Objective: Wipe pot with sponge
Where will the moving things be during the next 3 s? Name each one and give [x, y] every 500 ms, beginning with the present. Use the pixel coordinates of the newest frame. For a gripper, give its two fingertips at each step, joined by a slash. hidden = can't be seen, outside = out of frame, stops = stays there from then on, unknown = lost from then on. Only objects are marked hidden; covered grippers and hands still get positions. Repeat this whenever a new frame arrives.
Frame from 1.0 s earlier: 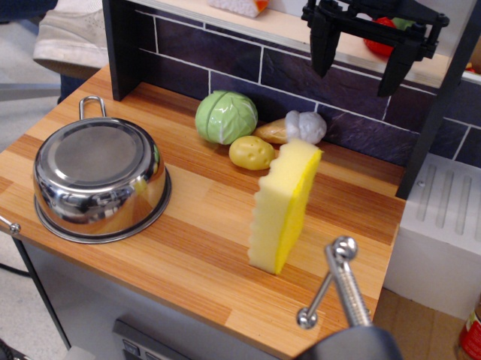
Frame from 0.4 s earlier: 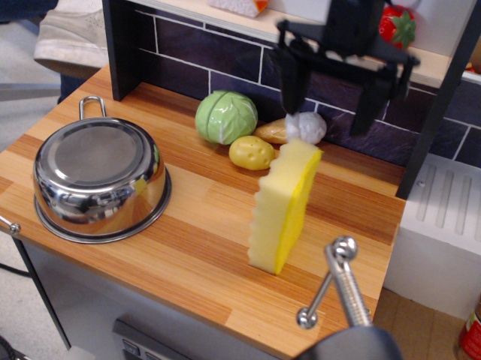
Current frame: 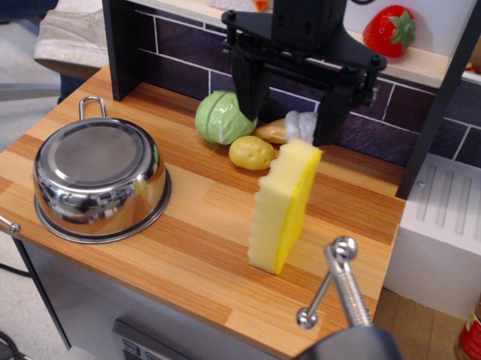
yellow sponge: [284, 206] [285, 206] [287, 208] [238, 167] [119, 103] [94, 112] [87, 120]
black robot gripper: [250, 119]/[322, 146] [259, 147]/[328, 173] [268, 180]/[331, 212] [225, 141]/[261, 157] [98, 79]/[122, 88] [64, 88]/[89, 97] [51, 96]/[75, 105]

